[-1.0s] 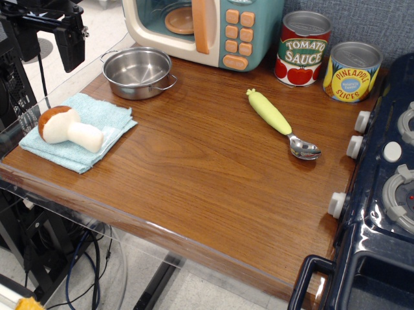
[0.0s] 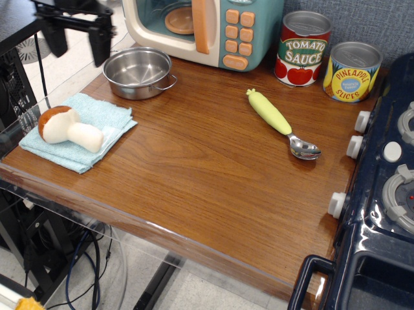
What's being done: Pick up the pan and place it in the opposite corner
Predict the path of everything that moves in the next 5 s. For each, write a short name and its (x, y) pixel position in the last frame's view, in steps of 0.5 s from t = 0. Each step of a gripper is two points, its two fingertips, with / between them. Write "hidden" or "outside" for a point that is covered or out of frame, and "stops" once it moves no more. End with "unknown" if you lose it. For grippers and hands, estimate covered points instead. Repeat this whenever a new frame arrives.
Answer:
small steel pan: (137, 73) (137, 73) (137, 73) (137, 73) (139, 72) (134, 67) (123, 41) (146, 62) (179, 132) (215, 182) (232, 207)
black robot gripper: (59, 56)/(101, 65) (102, 57)/(143, 64) (141, 62)/(181, 68) (154, 79)/(186, 85) (164, 85)/(175, 89) (159, 77)/(168, 82) (150, 48)/(160, 52) (177, 74)/(189, 79) (212, 156)/(225, 163) (243, 215)/(257, 224) (256, 245)/(270, 253)

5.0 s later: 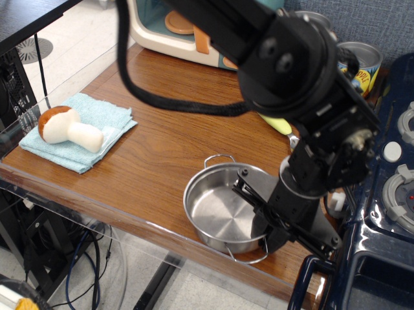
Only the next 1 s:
black robot gripper: (256, 245)/(270, 253) (250, 241)/(276, 261) (237, 229)/(283, 267)

